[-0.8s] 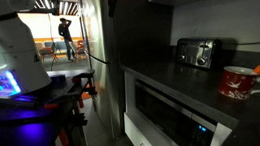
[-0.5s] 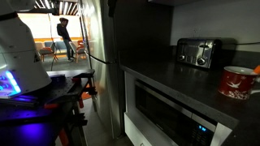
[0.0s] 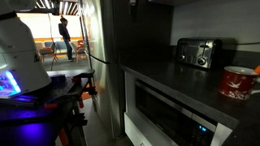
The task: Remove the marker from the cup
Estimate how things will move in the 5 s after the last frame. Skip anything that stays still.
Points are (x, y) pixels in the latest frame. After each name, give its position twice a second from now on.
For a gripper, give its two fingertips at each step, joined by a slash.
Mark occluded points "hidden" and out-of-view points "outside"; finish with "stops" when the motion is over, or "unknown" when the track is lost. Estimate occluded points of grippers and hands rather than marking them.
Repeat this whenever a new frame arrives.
orange marker: (248, 79) (248, 79) (248, 79) (248, 79) (248, 79) (249, 80) (249, 80) (254, 61) (237, 42) (193, 51) (174, 67)
gripper: (133, 15)/(134, 22) (196, 34)/(193, 34) (235, 45)/(237, 42) (246, 66)/(253, 62) (247, 66)/(253, 63) (251, 73)/(257, 70) outside outside (254, 20)/(256, 20) (200, 46)/(202, 45) (178, 69)/(180, 68)

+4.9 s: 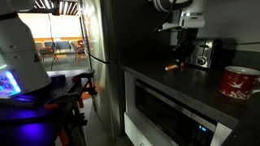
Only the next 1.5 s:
orange marker: (174, 67) (170, 72) (168, 73) (168, 73)
gripper: (179, 66)/(182, 66) (172, 69)/(176, 67) (178, 57)/(184, 53) (179, 51)/(185, 49)

